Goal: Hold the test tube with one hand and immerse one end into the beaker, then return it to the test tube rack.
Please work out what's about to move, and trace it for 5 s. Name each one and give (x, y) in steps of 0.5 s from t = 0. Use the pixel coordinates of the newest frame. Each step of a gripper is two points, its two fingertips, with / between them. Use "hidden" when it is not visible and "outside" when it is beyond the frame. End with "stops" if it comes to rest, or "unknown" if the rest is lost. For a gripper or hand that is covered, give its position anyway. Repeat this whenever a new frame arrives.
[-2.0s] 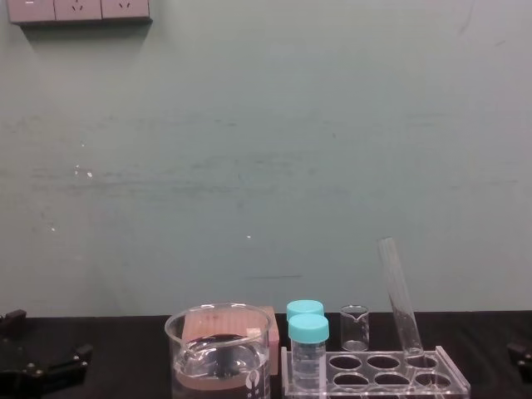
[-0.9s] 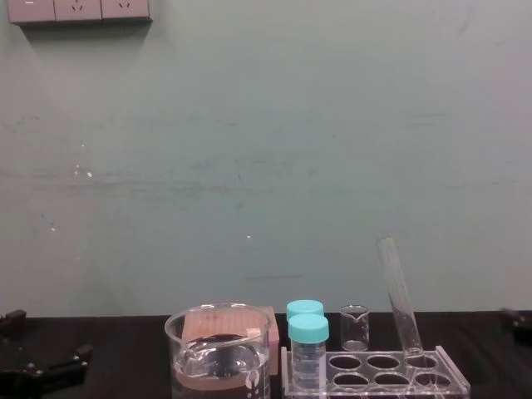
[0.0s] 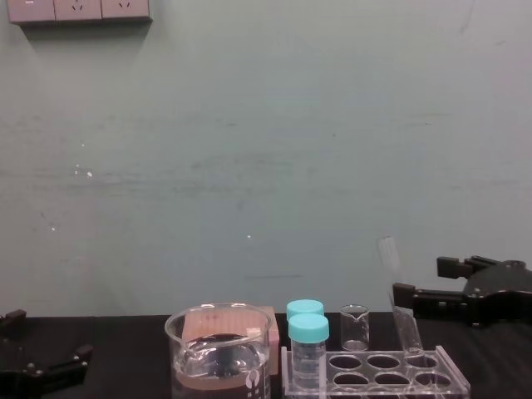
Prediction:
glass test tube: (406, 327) (406, 327) (406, 327) (406, 327) (406, 325) (405, 318) (412, 306) (426, 280) (430, 234) (435, 212) (440, 191)
right gripper: (396, 294)/(441, 267) (371, 298)/(412, 270) (359, 298)/(398, 270) (367, 293)/(395, 273) (376, 286)/(390, 275) (375, 275)/(389, 266) (384, 259)/(398, 251) (402, 233)/(417, 225) (410, 186)/(426, 180) (415, 165)/(432, 159) (421, 143)/(439, 137)

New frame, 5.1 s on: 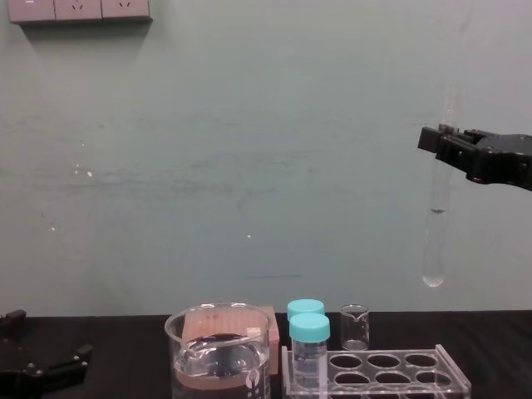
glass test tube: (441, 186) (430, 180) (417, 172) (404, 164) (297, 145) (232, 173) (228, 220) (226, 246) (225, 273) (228, 284) (231, 287)
right gripper: (422, 139)/(440, 133) (411, 133)/(429, 128) (399, 125)/(416, 120) (387, 117)/(403, 111) (280, 94)/(297, 89) (211, 120)/(228, 115) (206, 169)/(222, 163) (204, 195)/(219, 189) (202, 222)/(217, 215) (203, 233)/(218, 226) (206, 236)/(220, 229)

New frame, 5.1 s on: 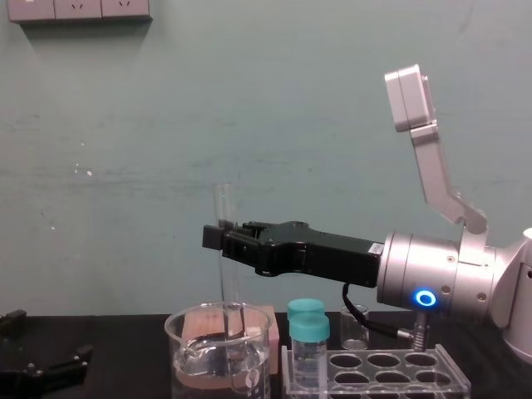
glass test tube: (231, 288) (229, 287) (226, 285) (224, 284) (223, 282) (222, 281) (221, 280) (222, 280) (222, 280) (221, 281) (226, 255)
right gripper: (206, 236)/(220, 229) (204, 236)/(219, 228) (201, 235)/(215, 227) (199, 234)/(214, 226) (198, 232)/(213, 225) (197, 231)/(212, 224) (197, 231)/(212, 224) (197, 231)/(212, 224) (197, 231)/(212, 224) (197, 232)/(211, 224) (201, 206)/(217, 199)

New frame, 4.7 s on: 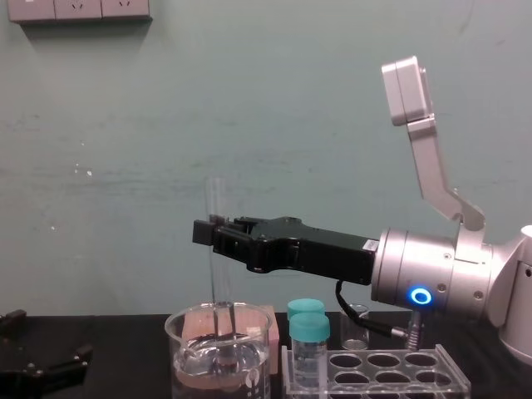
glass test tube: (221, 281) (228, 238) (236, 195) (274, 144) (384, 139) (447, 204) (440, 235) (431, 260) (421, 271) (418, 291) (417, 303)
right gripper: (196, 232)/(211, 224) (205, 188)/(220, 182) (213, 145)/(230, 140) (255, 91)/(271, 88) (365, 87)/(382, 82) (426, 155)/(443, 149) (417, 185)/(434, 179) (409, 209)/(425, 204) (398, 221)/(414, 215) (394, 242)/(409, 236) (392, 254)/(407, 247)

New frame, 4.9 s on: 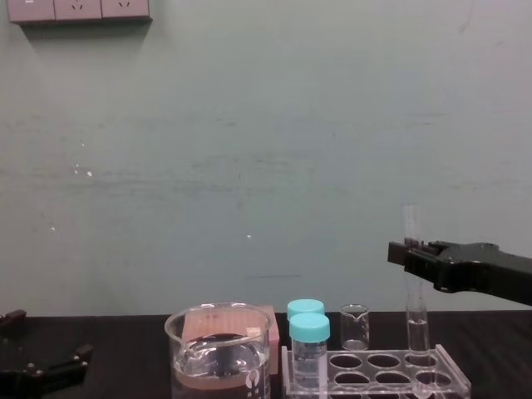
glass test tube: (416, 302) (417, 308) (418, 311) (417, 316) (417, 320) (416, 324) stops
right gripper: (391, 253)/(407, 246) (393, 260)/(407, 252) (395, 264)/(409, 257) (394, 269)/(408, 262) (394, 274)/(409, 267) (391, 279)/(410, 270) (385, 267)/(421, 255) (420, 217)/(460, 204) (515, 232)/(530, 219) (529, 284)/(530, 262) (528, 282)/(530, 260)

